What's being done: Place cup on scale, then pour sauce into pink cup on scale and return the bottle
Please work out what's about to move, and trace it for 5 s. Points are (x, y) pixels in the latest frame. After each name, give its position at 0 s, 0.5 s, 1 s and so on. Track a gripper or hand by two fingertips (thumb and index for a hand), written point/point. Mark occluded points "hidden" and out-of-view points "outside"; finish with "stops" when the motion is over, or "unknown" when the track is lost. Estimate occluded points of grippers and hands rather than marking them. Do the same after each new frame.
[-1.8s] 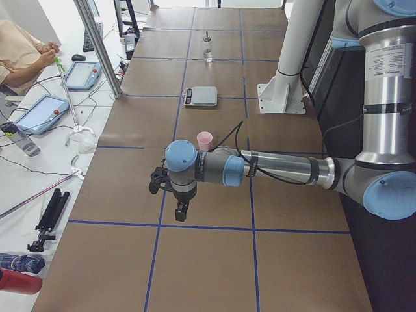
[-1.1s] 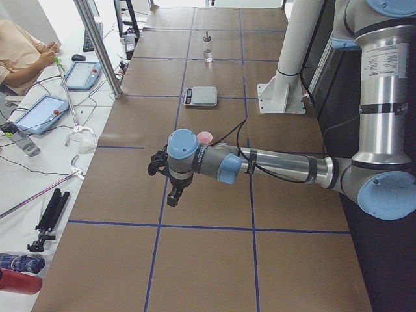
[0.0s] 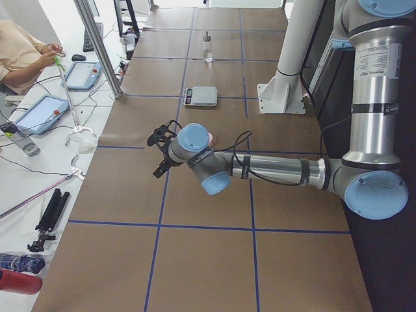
pink cup: (205, 141) (205, 141) (205, 141) (205, 141) (205, 141) (205, 141) (205, 141) (203, 130) (199, 108) (199, 83) (201, 83)
robot's left gripper: (158, 172)/(173, 157) (174, 155)/(181, 140) (186, 151)/(191, 138) (194, 147)/(197, 136) (201, 143)/(202, 134) (204, 146)/(204, 139) (205, 146)/(205, 142) (206, 139)/(206, 139) (200, 110)/(200, 110) (199, 85)/(199, 84) (202, 85)/(202, 85)

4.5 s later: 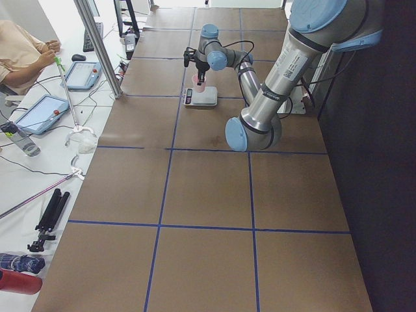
robot's left gripper: (199, 85)/(199, 85) (202, 85)/(202, 84) (204, 88)/(204, 88) (205, 90)/(205, 86) (204, 88)/(207, 76) (184, 109)/(192, 98) (157, 178)/(168, 161) (167, 234)/(175, 210) (176, 232)/(182, 207) stops
robot's right gripper: (207, 5)/outside (207, 5)/outside (207, 5)/outside (207, 5)/outside (206, 2)/outside (206, 2)/outside (209, 18)/(208, 13) (212, 26)/(212, 20) (216, 28)/(215, 22) (216, 38)/(215, 31) (213, 44)/(213, 37)

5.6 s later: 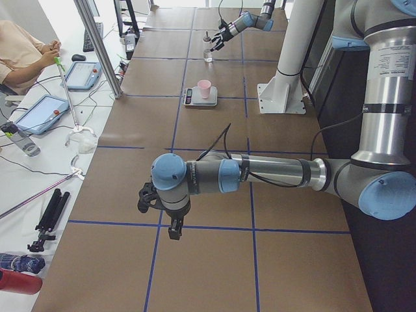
clear glass sauce bottle: (207, 49) (207, 49) (207, 49) (207, 49) (207, 49) (206, 47) (200, 47) (190, 49) (191, 51) (194, 57) (196, 61)
robot's right gripper: (212, 51)/(211, 43) (210, 56)/(210, 48) (210, 58)/(209, 50) (209, 57)/(209, 50) (207, 56)/(207, 50) (206, 54)/(206, 49) (201, 53)/(200, 47) (190, 58)/(189, 49) (190, 59)/(188, 49) (194, 63)/(192, 52) (195, 65)/(194, 55)

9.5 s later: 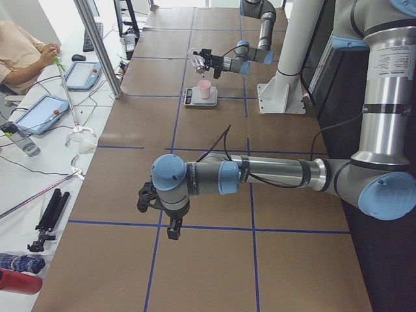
clear glass sauce bottle: (198, 64) (198, 63) (198, 63) (198, 61) (197, 60) (196, 58) (193, 52) (191, 45) (195, 46) (201, 47) (205, 48)
robot's right gripper: (194, 61)/(194, 53) (194, 61)/(194, 53) (194, 61)/(194, 52) (194, 64)/(194, 53) (195, 66)/(194, 55) (196, 66)/(194, 57) (192, 63)/(190, 56) (191, 55)/(191, 50) (195, 47)/(196, 43) (202, 53)/(203, 48) (204, 56)/(205, 51)

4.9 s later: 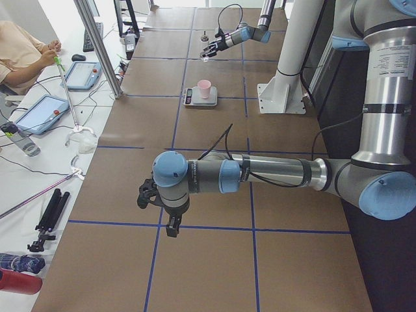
hand on the right: (55, 47)/(60, 47) (54, 48)/(60, 49) (54, 48)/(60, 50) (54, 48)/(60, 51) (55, 49)/(61, 51) (53, 48)/(60, 50) (48, 49)/(51, 49) (36, 53)/(31, 52) (31, 49)/(26, 47) (27, 45)/(22, 41) (17, 34)/(12, 29)
robot's right gripper: (204, 56)/(204, 51) (204, 57)/(205, 52) (204, 57)/(205, 52) (205, 58)/(206, 51) (205, 58)/(206, 50) (208, 57)/(209, 50) (213, 54)/(214, 47) (216, 46)/(216, 39) (207, 39)/(207, 30) (197, 26)/(198, 18) (198, 14)/(198, 6)

